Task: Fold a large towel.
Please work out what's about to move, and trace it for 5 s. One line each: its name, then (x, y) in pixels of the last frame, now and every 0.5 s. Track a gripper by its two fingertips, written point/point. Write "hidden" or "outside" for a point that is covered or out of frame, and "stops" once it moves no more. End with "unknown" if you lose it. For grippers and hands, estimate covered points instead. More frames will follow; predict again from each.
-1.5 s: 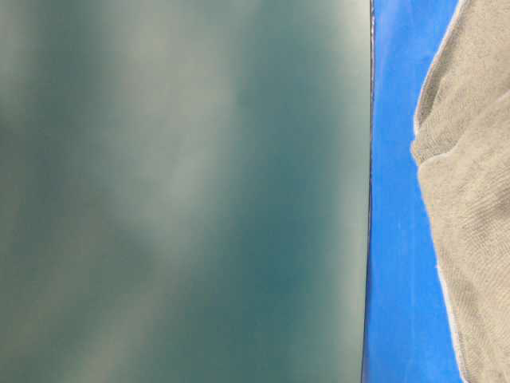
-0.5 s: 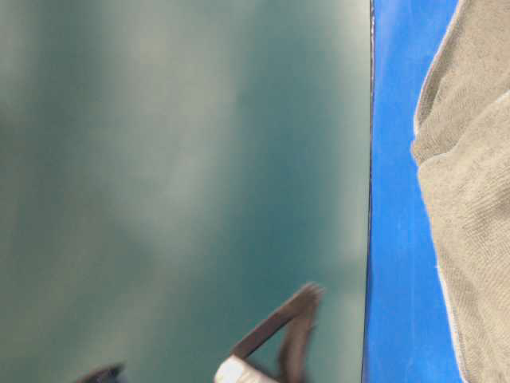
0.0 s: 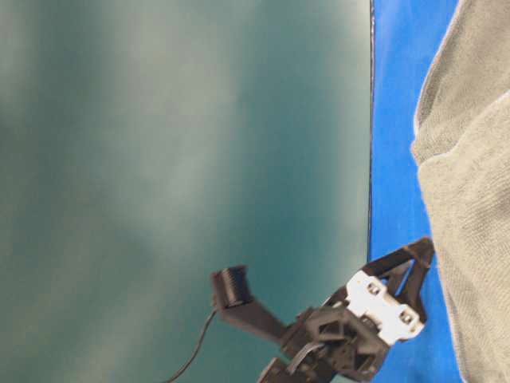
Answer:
large grey-beige towel: (473, 191) (459, 201) (445, 210) (319, 205) (242, 194) (239, 197) (243, 194) (275, 192) (356, 195) (391, 187) (454, 184)
left gripper: (425, 239)/(432, 246) (374, 252)/(379, 259) (322, 266)/(325, 272) (105, 327)/(110, 332) outside outside outside outside outside outside outside
right gripper: outside outside outside outside outside outside outside outside (124, 69)/(130, 65) (169, 34)/(175, 30) outside

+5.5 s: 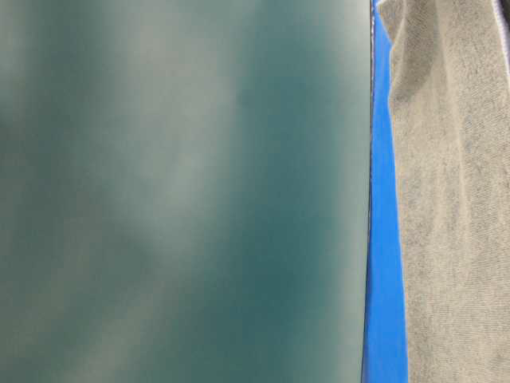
large grey-beige towel: (454, 184) (454, 184) (454, 184) (454, 184) (454, 184) (454, 184) (404, 188) (296, 191) (336, 212) (313, 114) (307, 40)
right gripper: outside outside outside outside outside (396, 24)/(400, 20) (297, 11)/(301, 7) outside (180, 67)/(175, 64) (153, 143)/(149, 140) (151, 82)/(147, 78)

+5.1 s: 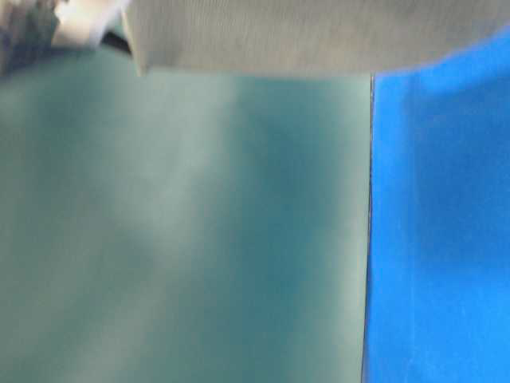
large grey-beige towel: (307, 28) (378, 7) (405, 54) (432, 102) (449, 132) (449, 132) (449, 132) (449, 132) (451, 132) (446, 140) (407, 147)
left gripper: outside outside outside outside (425, 352)/(435, 370) (237, 297)/(250, 307) (200, 258)/(209, 262) (310, 220)/(318, 225) (387, 194)/(392, 200) (383, 206)/(387, 211) (282, 214)/(286, 220)
right gripper: (151, 64)/(147, 61) outside outside outside (314, 191)/(320, 185) (240, 108)/(247, 103) (221, 39)/(229, 34) (351, 72)/(356, 65) (401, 61)/(405, 51) (386, 63)/(389, 56) (297, 76)/(300, 68)

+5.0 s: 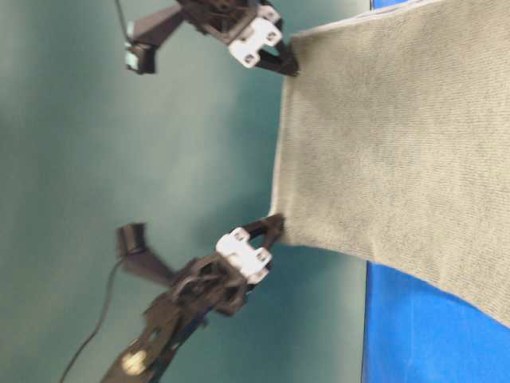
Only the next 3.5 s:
large grey-beige towel: (406, 148) (405, 142) (466, 173) (480, 173) stops
left gripper: (280, 215)/(284, 220) (305, 264)/(309, 270) (457, 339)/(464, 347) (501, 373)/(506, 378) outside outside outside outside
right gripper: (296, 76)/(299, 69) (294, 57)/(298, 52) outside outside outside outside outside outside

